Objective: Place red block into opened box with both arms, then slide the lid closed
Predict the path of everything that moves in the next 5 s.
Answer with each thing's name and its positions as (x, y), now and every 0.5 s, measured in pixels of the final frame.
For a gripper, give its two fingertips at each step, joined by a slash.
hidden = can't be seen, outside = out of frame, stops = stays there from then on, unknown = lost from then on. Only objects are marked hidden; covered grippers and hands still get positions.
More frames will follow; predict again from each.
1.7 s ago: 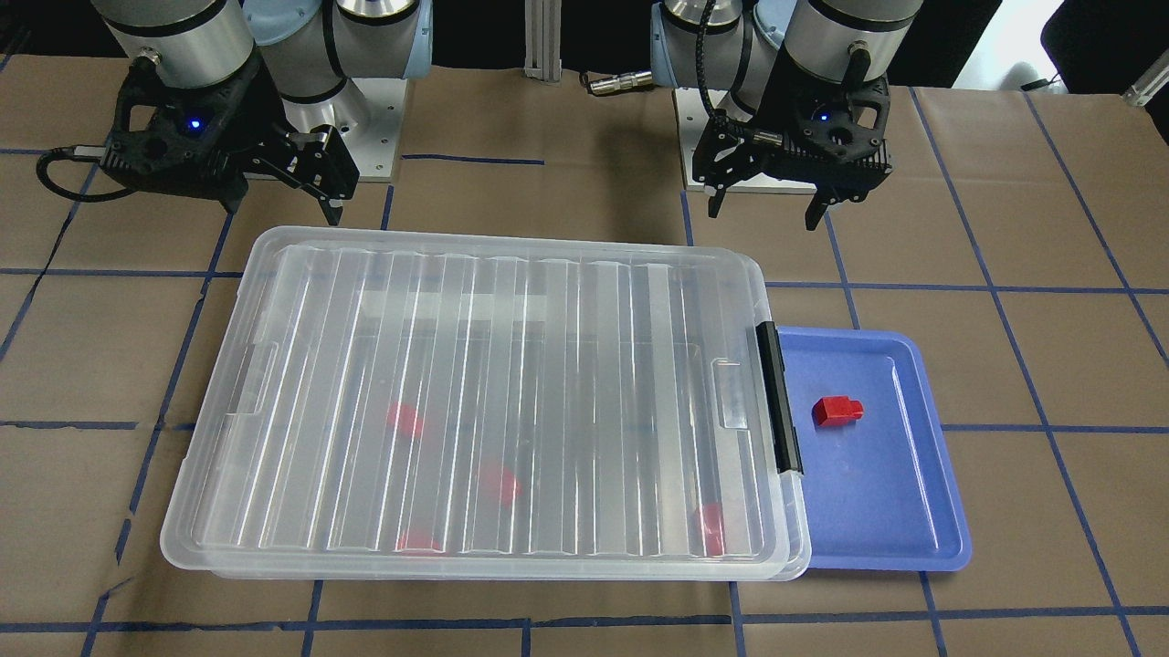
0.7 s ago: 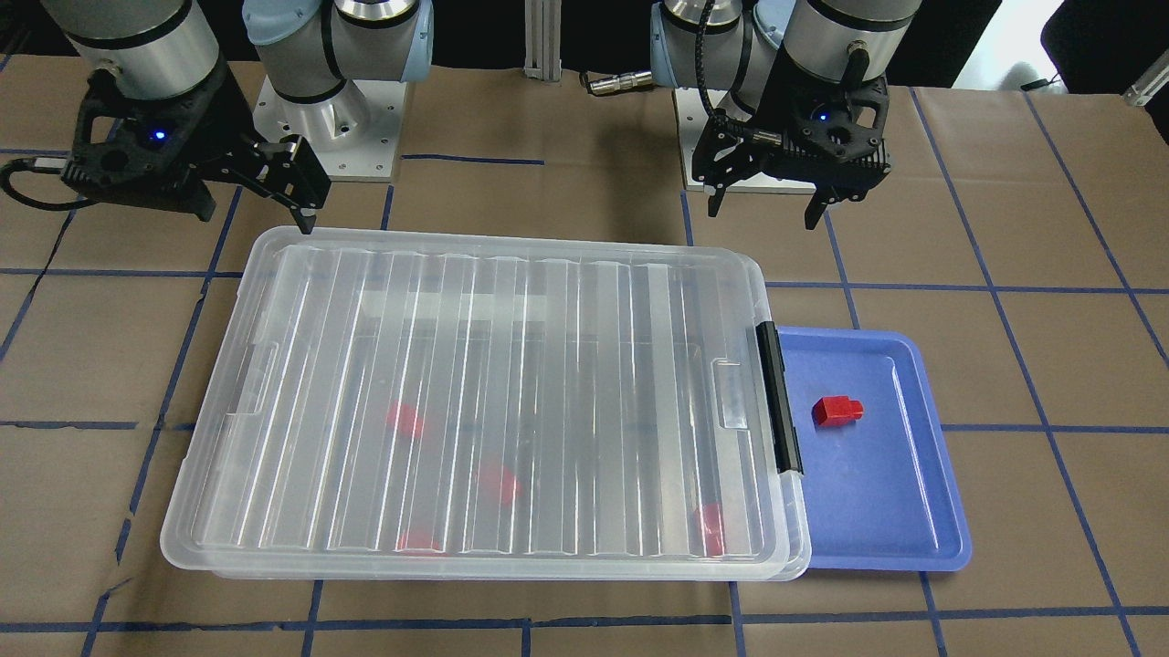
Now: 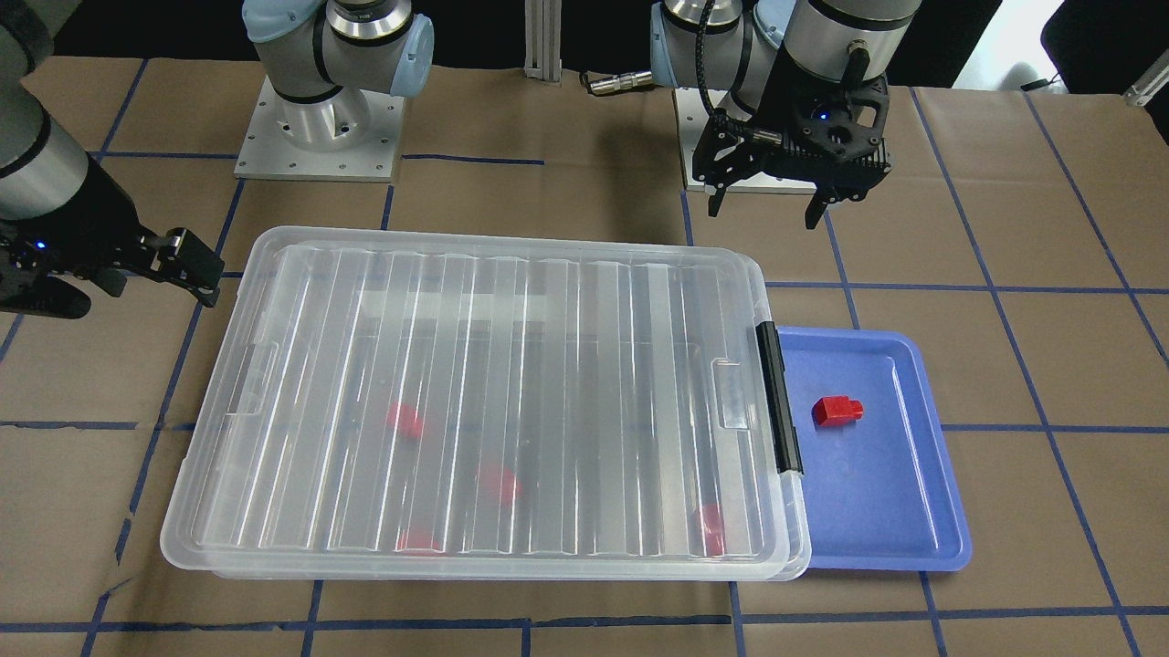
clear plastic lid: (490, 403) (490, 403) (471, 403) (412, 403) (360, 402) (322, 398) (284, 394) (269, 392) stops
red block: (838, 411) (838, 411) (838, 411) (838, 411) (838, 411) (838, 411) (838, 411) (838, 411) (838, 411) (849, 387) (861, 361)
robot's left gripper: (803, 223)/(715, 211) (803, 223)/(715, 211) (803, 223)/(715, 211) (814, 228)/(726, 210) (871, 257)/(791, 214) (908, 314)/(857, 251) (893, 380)/(868, 315) (858, 418)/(845, 356) (840, 434)/(829, 378) (841, 428)/(834, 396) (868, 389)/(862, 364)
robot's right gripper: (212, 297)/(126, 287) (241, 329)/(163, 321) (237, 335)/(158, 329) (183, 339)/(102, 335) (121, 338)/(37, 332) (66, 325)/outside (33, 312)/outside (29, 284)/outside (142, 239)/(52, 215) (296, 212)/(207, 189) (325, 206)/(235, 185)

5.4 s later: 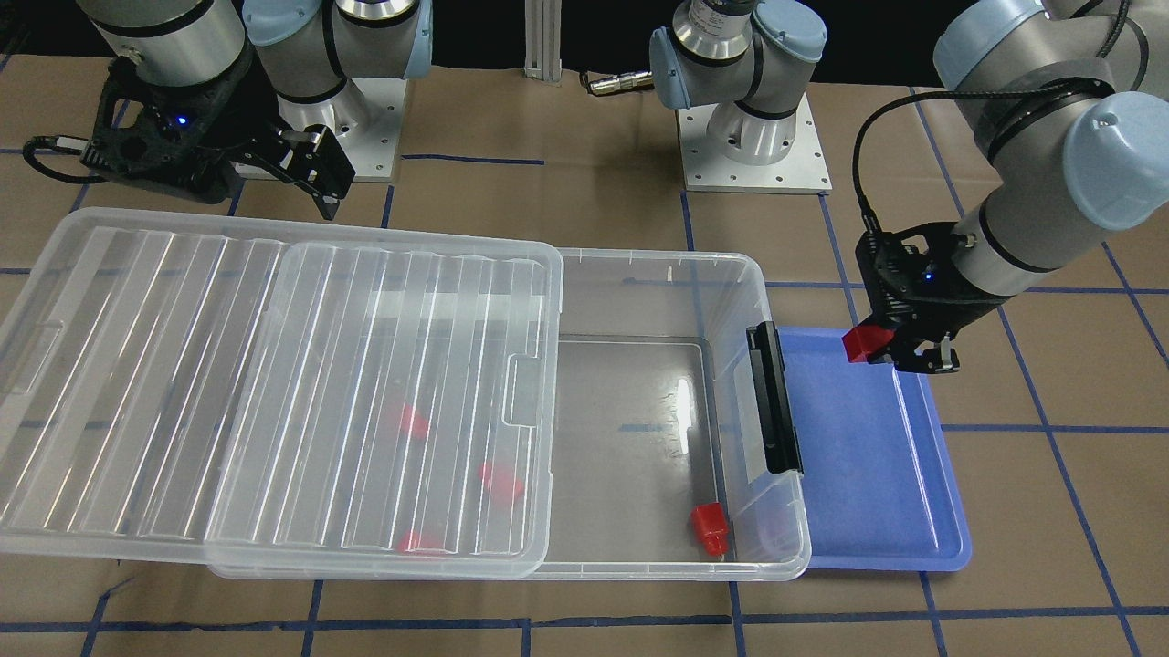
clear plastic lid: (269, 392) (269, 392) (269, 392) (269, 392) (269, 392) (269, 392) (269, 392) (269, 392) (269, 392) (277, 393) (312, 394)
red block: (870, 341) (791, 369) (712, 397) (657, 417) stops
robot's left gripper: (868, 358)/(859, 331) (758, 369)/(748, 341) (678, 421)/(672, 395) (657, 429)/(652, 405) (662, 434)/(653, 389) (691, 391)/(677, 316) (725, 314)/(690, 235) (791, 281)/(716, 224) (869, 229)/(772, 210) (864, 207)/(771, 207) (855, 201)/(764, 199)
robot's right gripper: (329, 210)/(240, 190) (331, 215)/(242, 194) (331, 217)/(242, 196) (331, 217)/(242, 196) (331, 220)/(242, 199) (295, 226)/(205, 205) (135, 238)/(41, 226) outside outside outside (52, 325)/outside

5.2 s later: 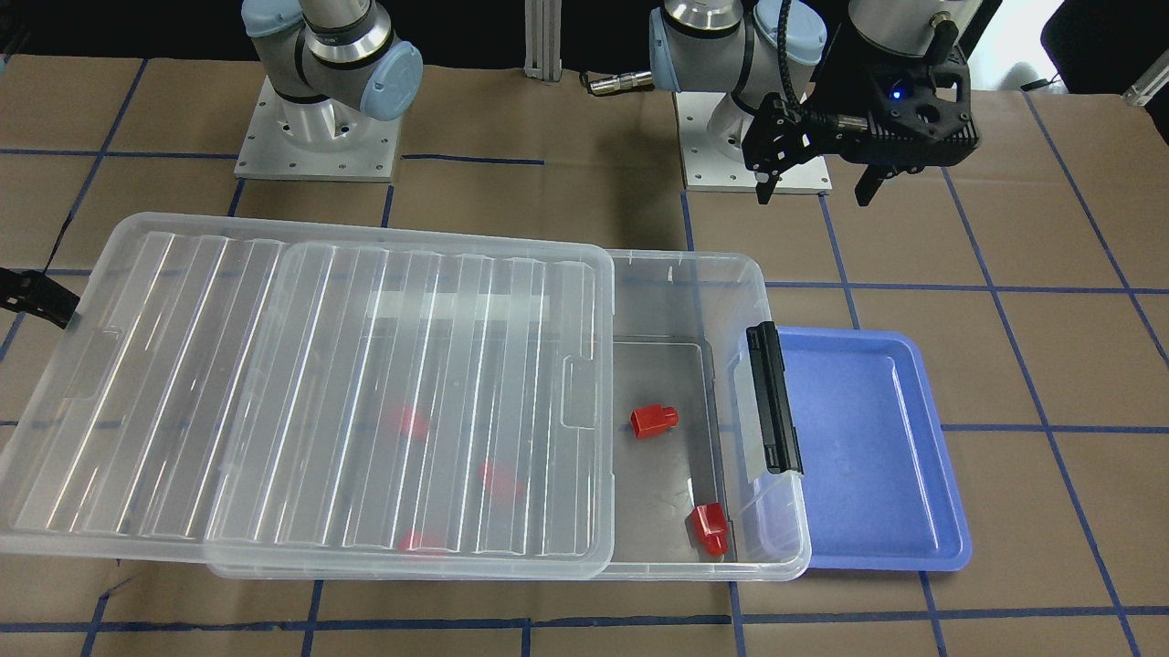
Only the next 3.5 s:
clear plastic lid: (327, 394) (365, 400) (414, 402) (453, 404) (470, 405) (482, 405) stops
robot's right gripper: (71, 324)/outside (107, 333)/(31, 317) (149, 342)/(74, 325) (199, 348)/(126, 328) (212, 346)/(139, 325) (201, 342)/(122, 321) (238, 281)/(144, 259) (328, 234)/(235, 215)

